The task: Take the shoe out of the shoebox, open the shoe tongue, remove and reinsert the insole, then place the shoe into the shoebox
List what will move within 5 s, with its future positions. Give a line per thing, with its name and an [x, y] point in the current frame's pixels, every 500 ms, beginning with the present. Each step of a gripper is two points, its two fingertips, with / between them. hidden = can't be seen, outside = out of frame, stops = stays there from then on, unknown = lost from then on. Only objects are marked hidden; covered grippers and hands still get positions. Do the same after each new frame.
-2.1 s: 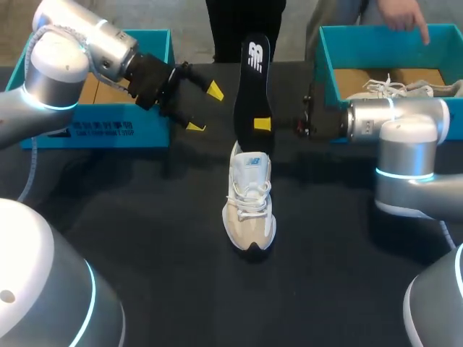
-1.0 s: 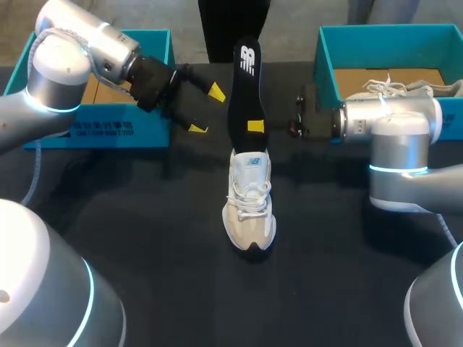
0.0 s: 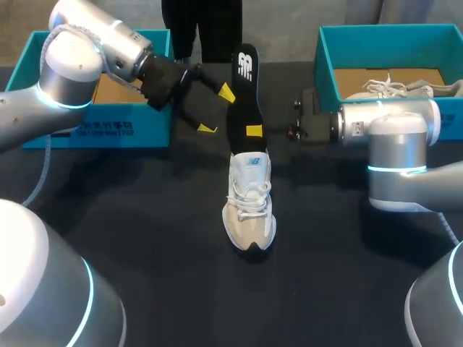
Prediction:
black insole: [245, 106] [245, 111] [245, 116] [246, 122] [248, 127] [250, 131] [250, 130] [249, 130] [247, 133] [247, 138] [248, 140]
robot's right gripper: [247, 131]/[247, 130] [246, 134]/[247, 134] [246, 138]/[246, 138] [246, 146]/[246, 146] [247, 154]/[247, 154] [245, 153]/[247, 152] [245, 147]/[247, 145] [243, 142]/[243, 141] [242, 149]/[242, 149] [243, 157]/[243, 157] [243, 149]/[244, 146]

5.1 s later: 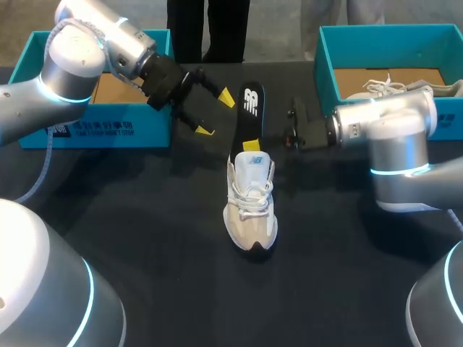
black insole: [248, 140] [248, 144] [247, 152] [249, 153] [248, 155] [248, 162] [248, 168] [249, 168] [248, 169] [248, 175] [249, 180]
robot's right gripper: [243, 147]/[244, 144] [243, 148]/[243, 147] [242, 160]/[242, 160] [242, 154]/[242, 152] [242, 145]/[243, 144] [240, 154]/[240, 154] [239, 161]/[240, 160] [243, 151]/[244, 150] [240, 149]/[241, 148] [239, 159]/[239, 159] [238, 163]/[238, 162]

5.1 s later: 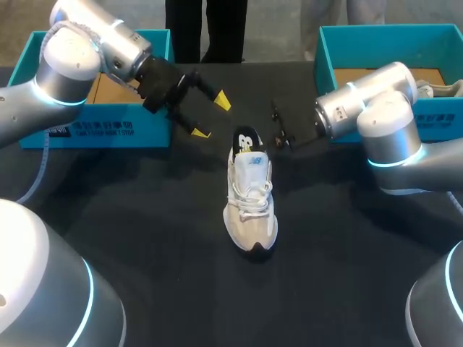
black insole: [249, 181] [250, 181] [249, 182] [248, 188] [248, 189] [249, 190] stops
robot's right gripper: [237, 160]/[238, 160] [243, 151]/[243, 151] [241, 148]/[241, 147] [238, 158]/[238, 158] [238, 164]/[239, 164] [238, 157]/[239, 157] [239, 150]/[240, 149] [242, 154]/[243, 154] [239, 162]/[240, 162] [237, 155]/[238, 155] [236, 150]/[238, 150]

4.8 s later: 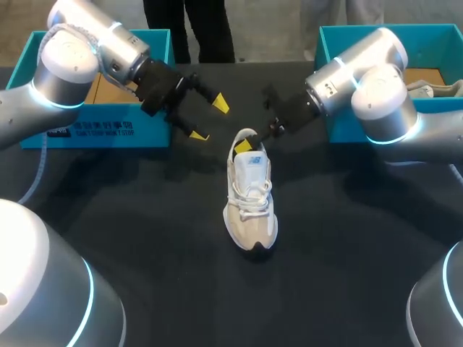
robot's left gripper: [226, 112]/[208, 136] [225, 112]/[207, 137] [225, 112]/[207, 136] [224, 112]/[206, 137] [224, 111]/[206, 136] [224, 111]/[206, 135] [223, 102]/[204, 126] [201, 82]/[182, 106] [179, 75]/[160, 100] [167, 70]/[149, 95] [167, 72]/[148, 97]
robot's right gripper: [237, 153]/[239, 153] [236, 147]/[238, 146] [239, 146]/[242, 145] [242, 143]/[246, 141] [242, 137]/[245, 135] [241, 121]/[244, 119] [246, 119]/[246, 119] [251, 120]/[251, 120] [251, 119]/[251, 119] [245, 123]/[245, 123] [243, 135]/[243, 135]

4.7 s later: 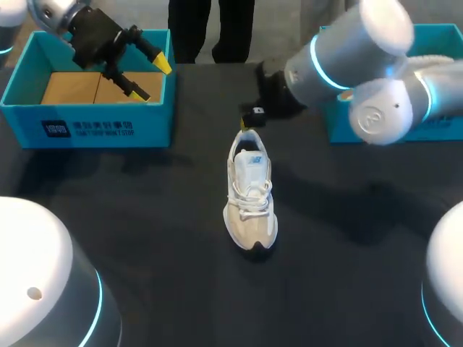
robot's right gripper: [242, 128]/[242, 128] [244, 142]/[244, 142] [243, 148]/[243, 148] [246, 163]/[246, 163] [250, 173]/[250, 173] [251, 178]/[251, 178] [250, 161]/[250, 161] stops

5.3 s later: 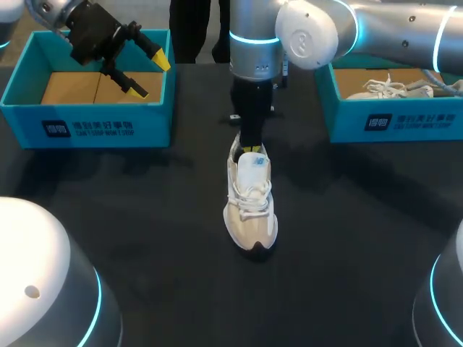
robot's right gripper: [250, 156]/[250, 156] [251, 158]/[251, 158] [251, 165]/[251, 165] [250, 171]/[251, 171] [236, 171]/[264, 168] [229, 172]/[267, 167] [231, 163]/[269, 159] [234, 155]/[274, 151] [240, 172]/[264, 170] [246, 181]/[260, 181] [247, 177]/[256, 176]

